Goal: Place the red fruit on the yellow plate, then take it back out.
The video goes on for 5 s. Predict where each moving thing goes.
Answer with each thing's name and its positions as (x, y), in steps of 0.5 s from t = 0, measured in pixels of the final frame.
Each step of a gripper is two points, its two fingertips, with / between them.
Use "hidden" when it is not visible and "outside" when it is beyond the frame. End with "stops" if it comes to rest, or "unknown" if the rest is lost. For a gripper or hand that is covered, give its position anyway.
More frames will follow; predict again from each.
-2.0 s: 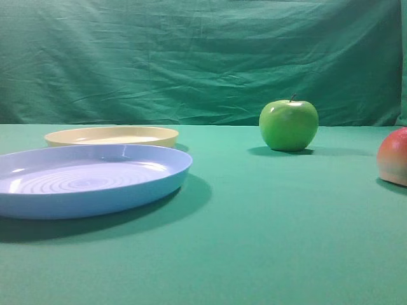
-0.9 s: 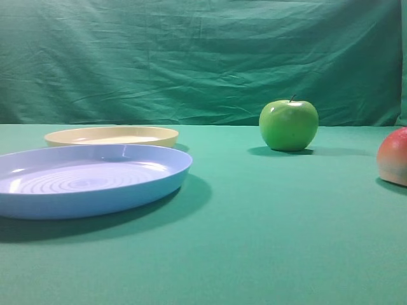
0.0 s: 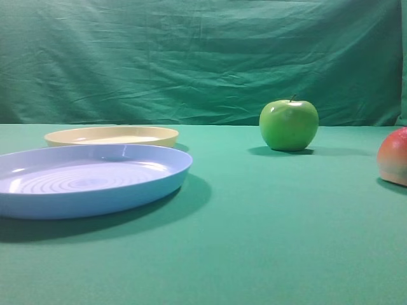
red and yellow peach: (402, 157) (402, 157) (402, 157) (402, 157) (394, 132) (324, 69) (206, 56) (133, 113) (115, 126) (113, 128) (113, 128)
black robot gripper: outside outside outside (383, 162)/(406, 156) (374, 141)/(403, 132) (304, 76)/(340, 67) (190, 60)/(219, 51) (118, 115)/(146, 107) (100, 95)/(139, 92) (97, 64)/(146, 65) outside

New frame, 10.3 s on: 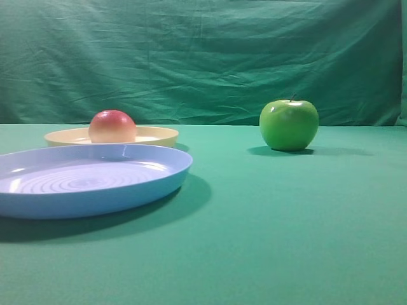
red and yellow peach: (113, 128) (113, 128) (113, 128) (113, 128) (111, 128) (109, 128) (123, 88) hidden hidden (397, 34) (405, 111)
black robot gripper: outside outside outside (101, 76)/(116, 78) (92, 106)/(122, 103) (87, 134)/(127, 126) (108, 88)/(137, 83) outside outside outside outside

